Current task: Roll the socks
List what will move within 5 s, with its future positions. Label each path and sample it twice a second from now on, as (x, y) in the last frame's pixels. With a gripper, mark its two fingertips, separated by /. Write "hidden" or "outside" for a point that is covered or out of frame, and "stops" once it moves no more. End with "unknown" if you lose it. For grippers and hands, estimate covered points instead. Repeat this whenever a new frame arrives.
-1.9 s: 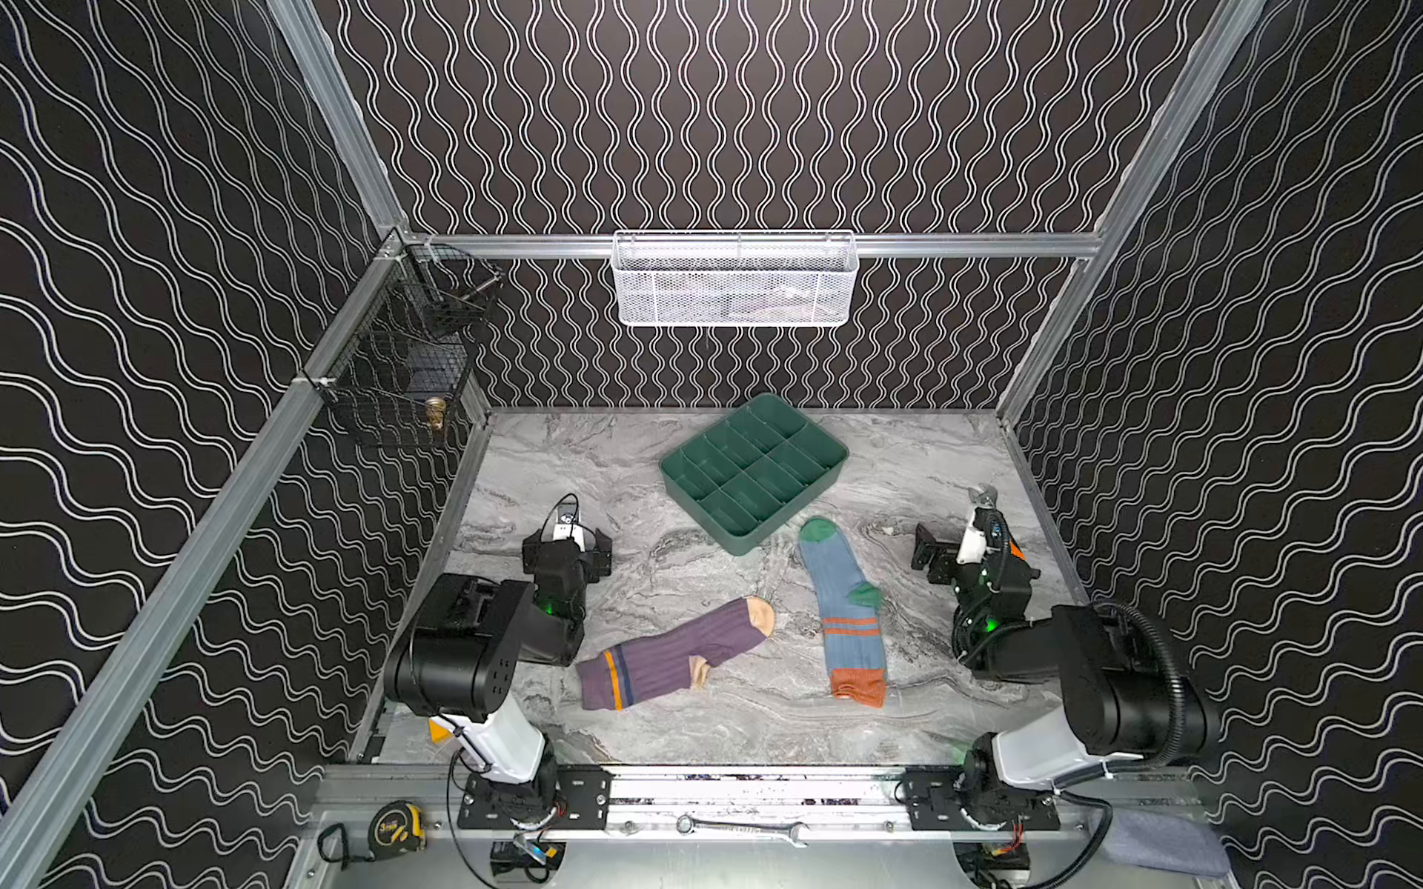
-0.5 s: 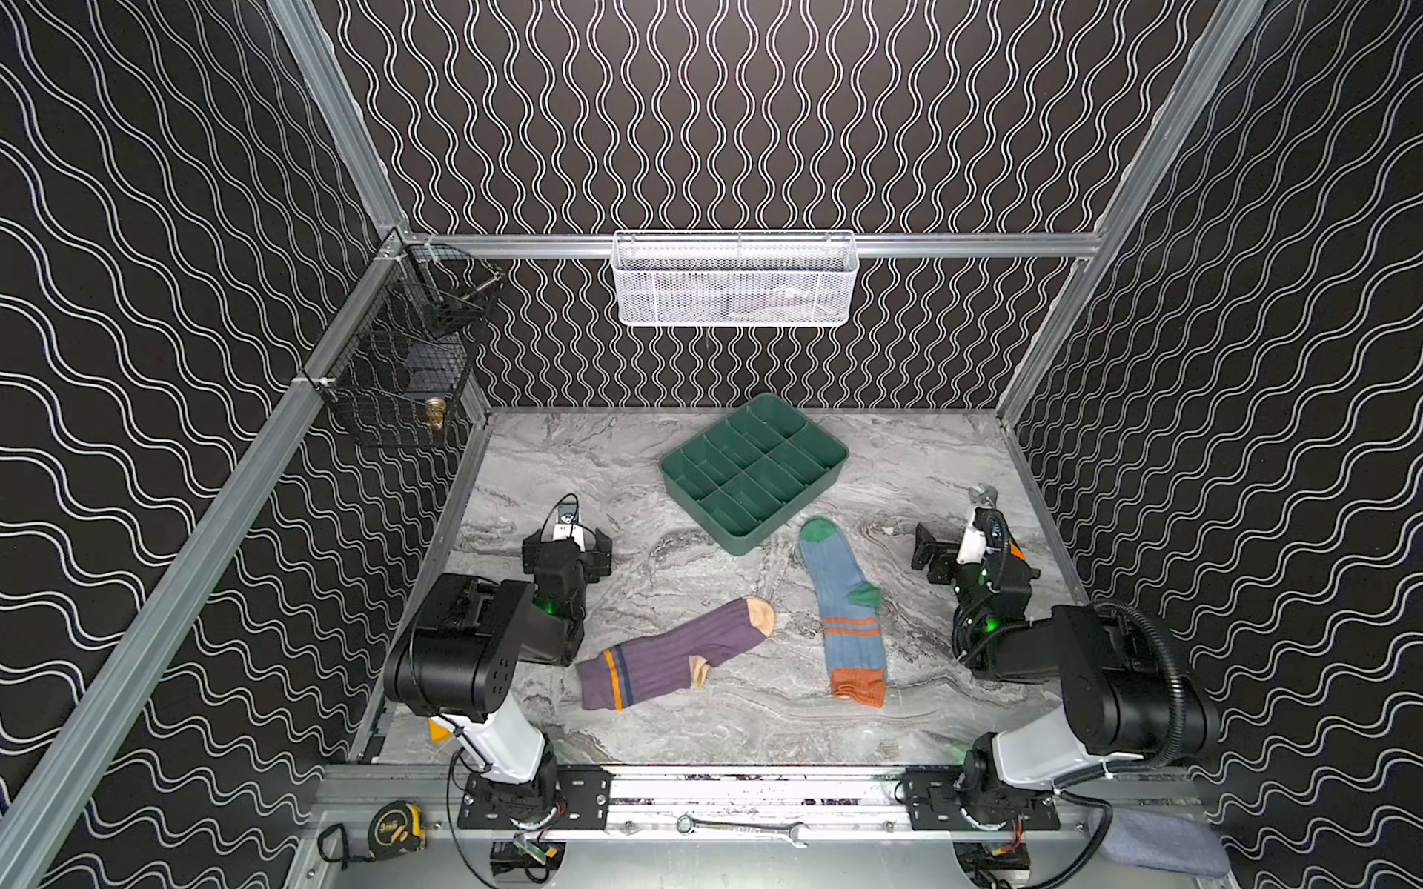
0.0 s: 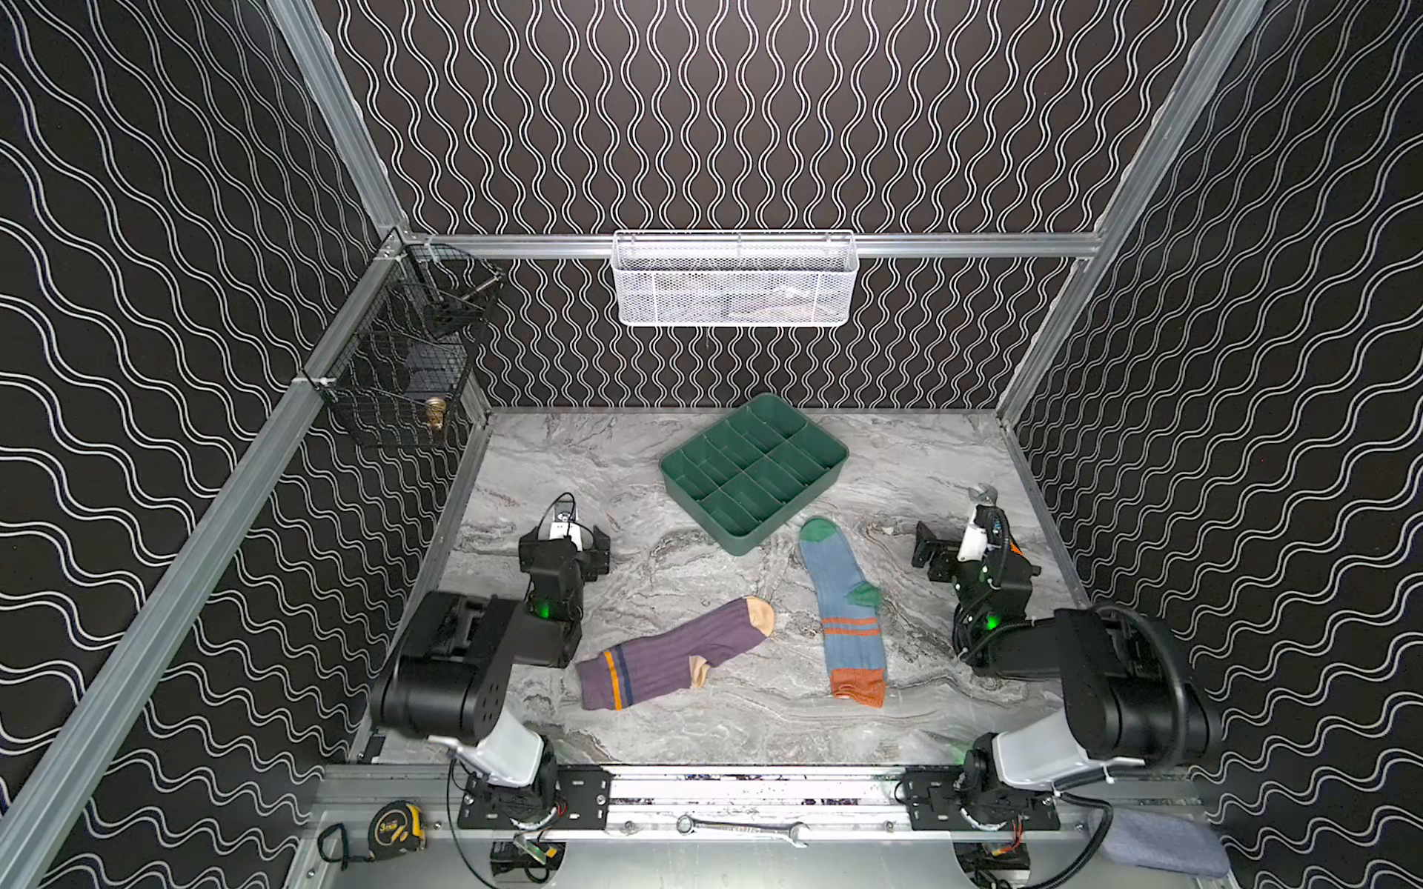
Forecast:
green divided tray: (754, 471) (754, 471) (754, 471) (754, 471) (754, 471) (754, 471) (716, 467) (616, 476) (614, 481) stops
left gripper: (529, 536)/(602, 531) (485, 456)/(547, 462) (679, 562)/(689, 525) (713, 541)/(722, 513) (736, 510)/(748, 496) (745, 498)/(758, 489) (736, 493)/(745, 482) (654, 493)/(665, 485) (666, 506)/(679, 487) (679, 519)/(693, 489) (691, 531)/(707, 491)
right gripper: (921, 529)/(992, 522) (945, 438)/(945, 482) (893, 500)/(905, 532) (875, 524)/(888, 554) (860, 545)/(871, 574) (850, 555)/(861, 584) (847, 562)/(858, 589) (845, 573)/(858, 598) (848, 584)/(858, 608) (851, 594)/(858, 619) (854, 605)/(858, 629)

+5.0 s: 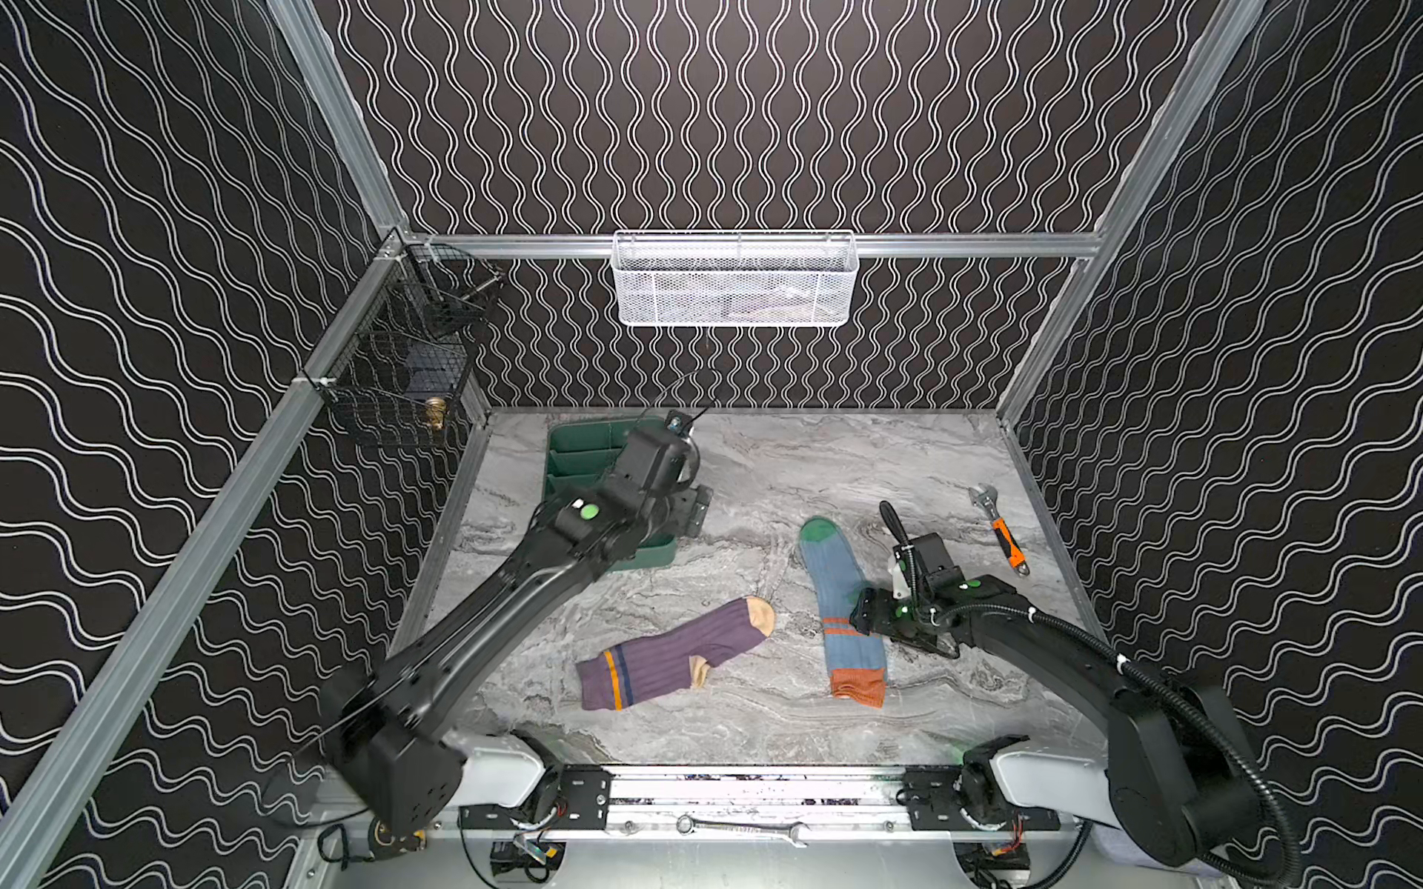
blue sock with orange cuff: (845, 609) (828, 591) (811, 573) (794, 556) stops
left gripper: (691, 531)/(707, 491) (685, 558)/(709, 515) (678, 585)/(710, 539) (672, 611)/(711, 562) (745, 652)/(765, 606) (796, 671)/(804, 627) (810, 664)/(816, 622) (812, 653)/(816, 619) (807, 644)/(813, 620) (799, 635)/(808, 619) (795, 621)/(806, 610)
right gripper: (854, 605)/(858, 629) (820, 573)/(826, 594) (787, 541)/(794, 559) (754, 509)/(763, 525) (847, 529)/(861, 551) (898, 539)/(916, 565) (900, 538)/(918, 565) (899, 538)/(917, 565) (896, 541)/(913, 568) (885, 573)/(900, 602) (864, 645)/(875, 672)

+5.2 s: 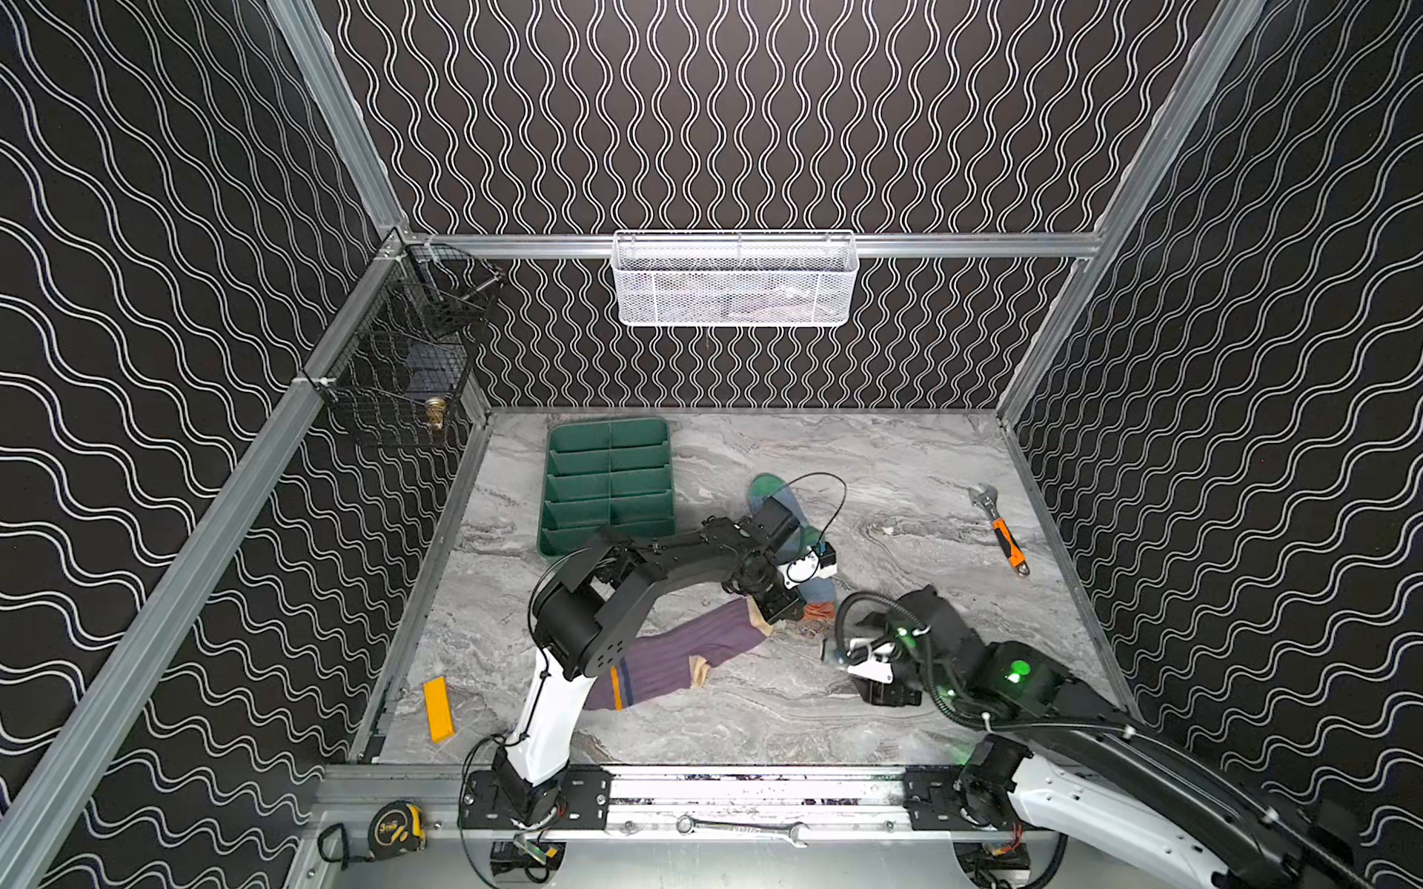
right gripper: (856, 673)/(865, 700) (793, 633)/(796, 656) (777, 614)/(777, 636) (779, 614)/(779, 637) (783, 617)/(784, 640) (784, 615)/(785, 637) (782, 612)/(783, 634) (798, 604)/(800, 626) (798, 600)/(800, 622) (800, 602)/(803, 625) (809, 625)/(812, 647)

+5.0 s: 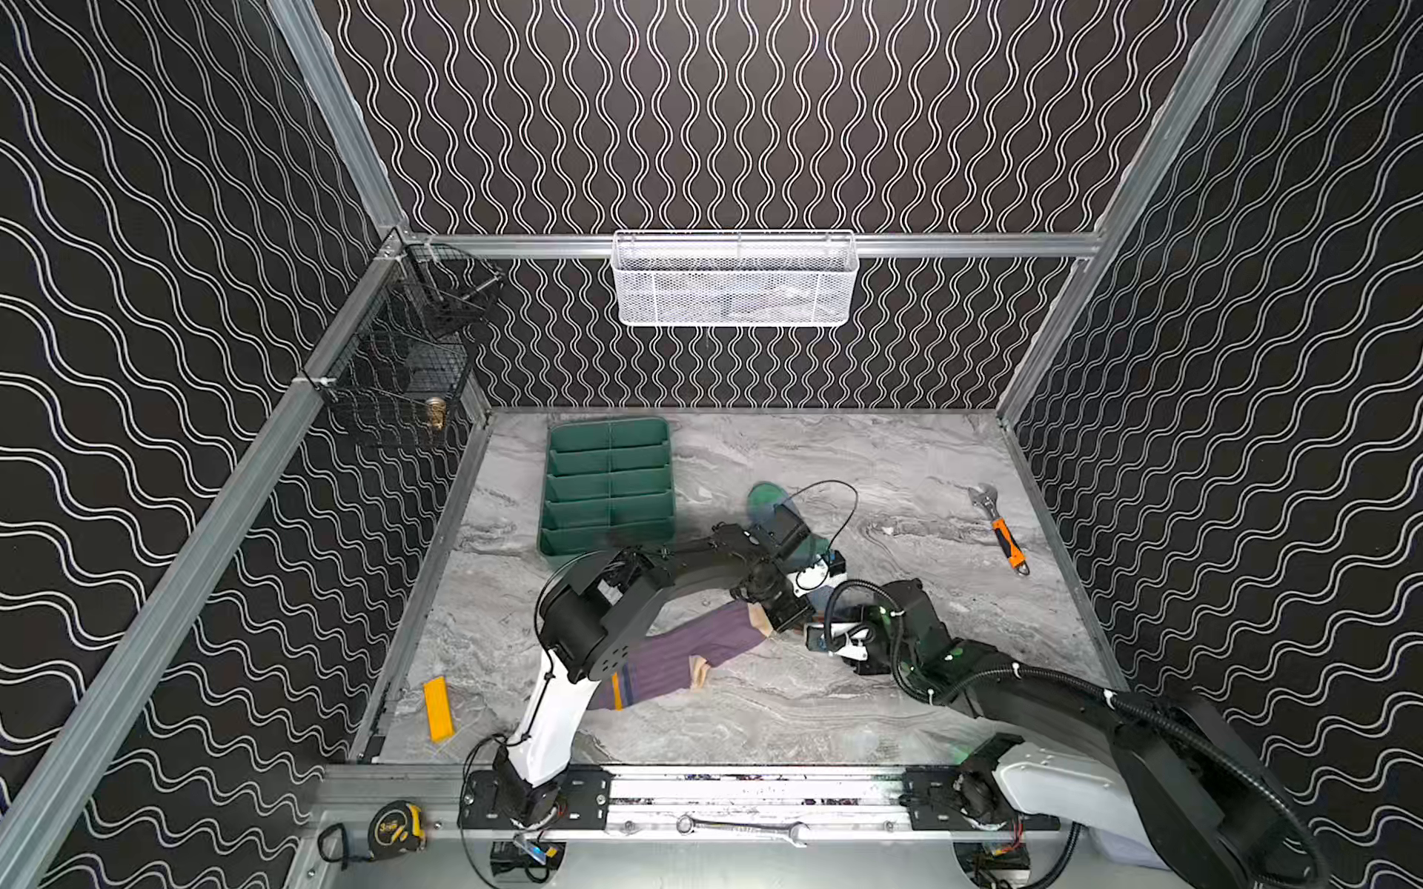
blue sock with orange cuff: (794, 551) (794, 552) (794, 556) (795, 557) (801, 565) (790, 573) (777, 577) stops
purple sock: (674, 653) (674, 653) (674, 653) (668, 655) (641, 665) stops
left gripper: (792, 625)/(805, 613) (792, 622)/(803, 613) (782, 620)/(796, 609) (775, 620)/(790, 607) (750, 620)/(773, 596) (708, 608)/(734, 572) (716, 653)/(737, 612) (755, 691)/(763, 650) (777, 683)/(778, 650) (788, 674)/(788, 648) (790, 670)/(791, 645)
right gripper: (809, 625)/(812, 647) (803, 629)/(805, 651) (786, 621)/(787, 641) (785, 625)/(787, 645) (794, 628)/(798, 648) (777, 625)/(785, 645) (770, 630)/(784, 649) (774, 629)/(789, 647) (780, 630)/(792, 647) stops

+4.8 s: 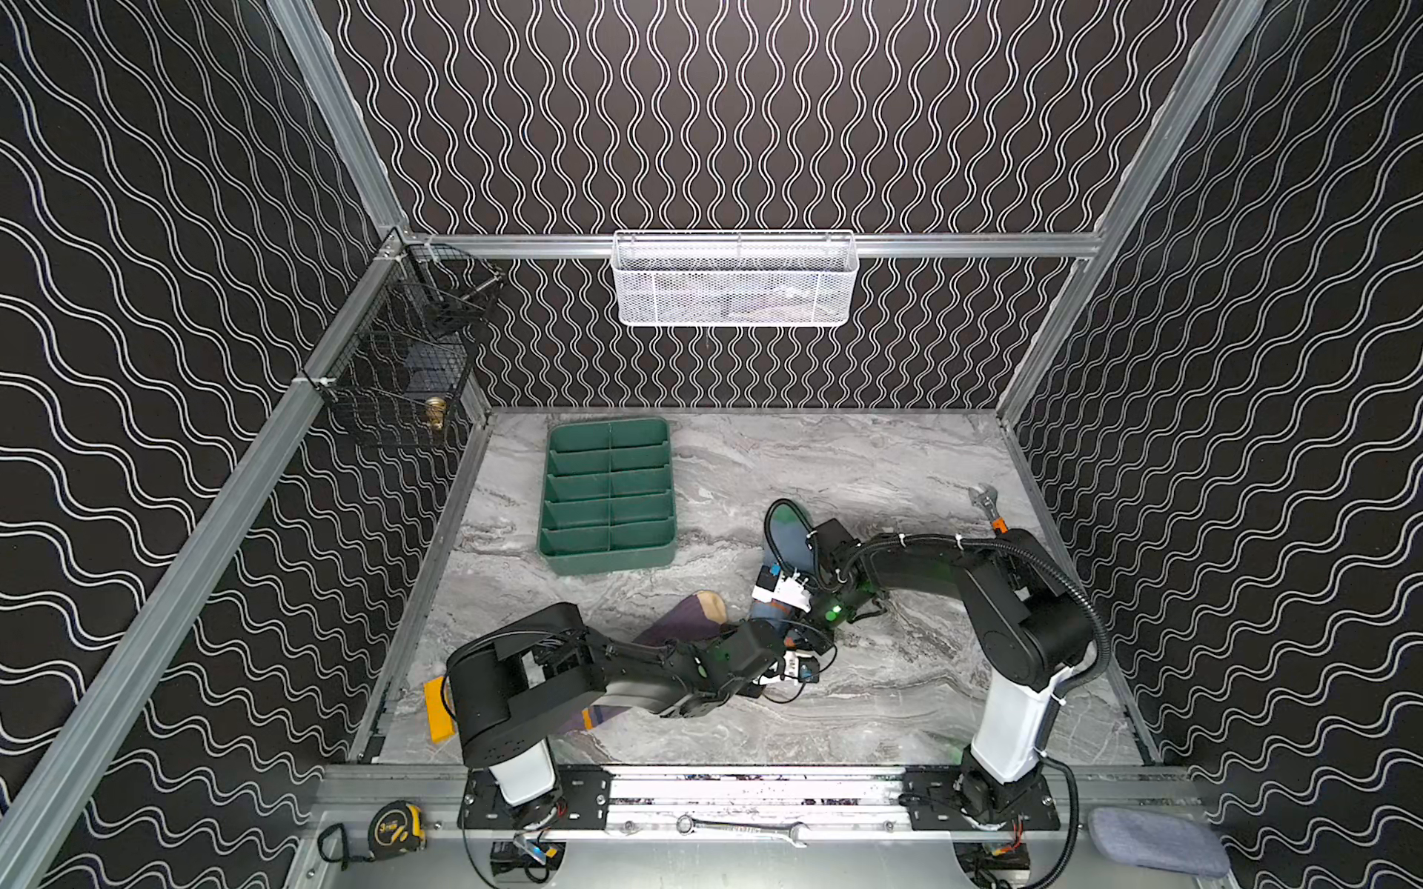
blue sock with orange cuff: (780, 578) (778, 580) (782, 582) (787, 584) (791, 586) (792, 590) (792, 593) (785, 598) (777, 602) stops
left gripper: (789, 671)/(789, 647) (791, 667)/(793, 643) (788, 664)/(794, 644) (785, 660)/(794, 646) (781, 656)/(794, 649) (783, 659)/(797, 653) (787, 664)/(800, 657) (739, 641)/(760, 623) (683, 614)/(713, 584) (636, 593)/(673, 551) (704, 652)/(724, 613)
right gripper: (783, 631)/(794, 647) (794, 637)/(806, 655) (796, 647)/(809, 657) (796, 657)/(811, 658) (796, 668)/(814, 660) (791, 671)/(809, 662) (786, 673)/(803, 664) (778, 674)/(797, 673) (770, 675)/(791, 684) stops

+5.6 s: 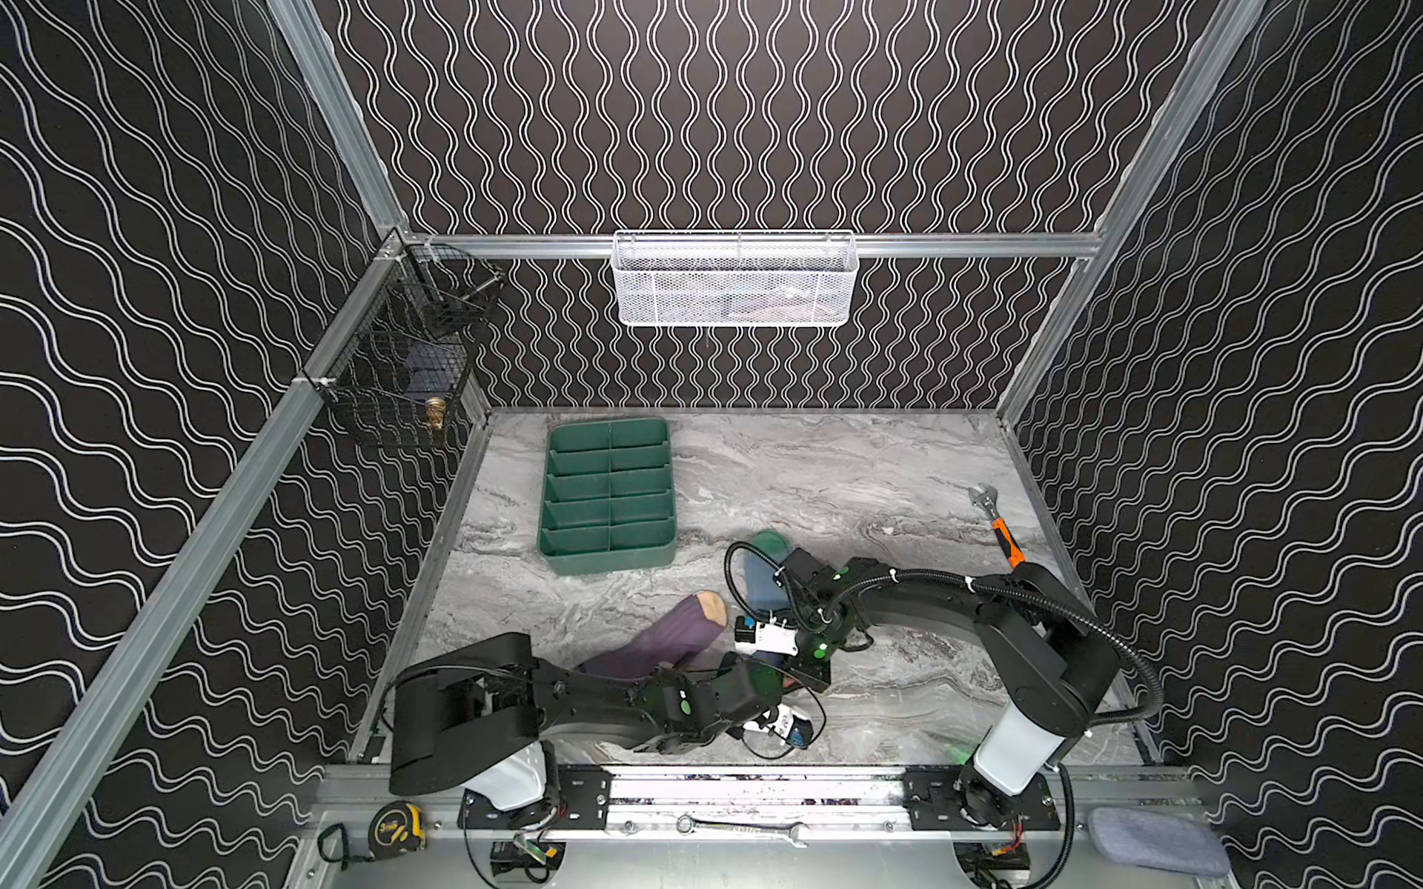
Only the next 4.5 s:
left gripper: (780, 720)/(783, 685) (774, 709)/(779, 677) (768, 698)/(776, 669) (763, 687)/(775, 661) (767, 676)/(779, 657) (770, 665)/(783, 653) (774, 662)/(787, 653) (769, 656)/(784, 645) (747, 624)/(771, 605) (729, 598)/(760, 573)
right gripper: (767, 667)/(787, 680) (779, 655)/(796, 672) (791, 643)/(805, 664) (800, 636)/(812, 657) (797, 649)/(812, 655) (795, 662)/(812, 652) (781, 667)/(799, 652) (761, 653)/(778, 641) (751, 649)/(768, 634) (743, 647)/(760, 629)

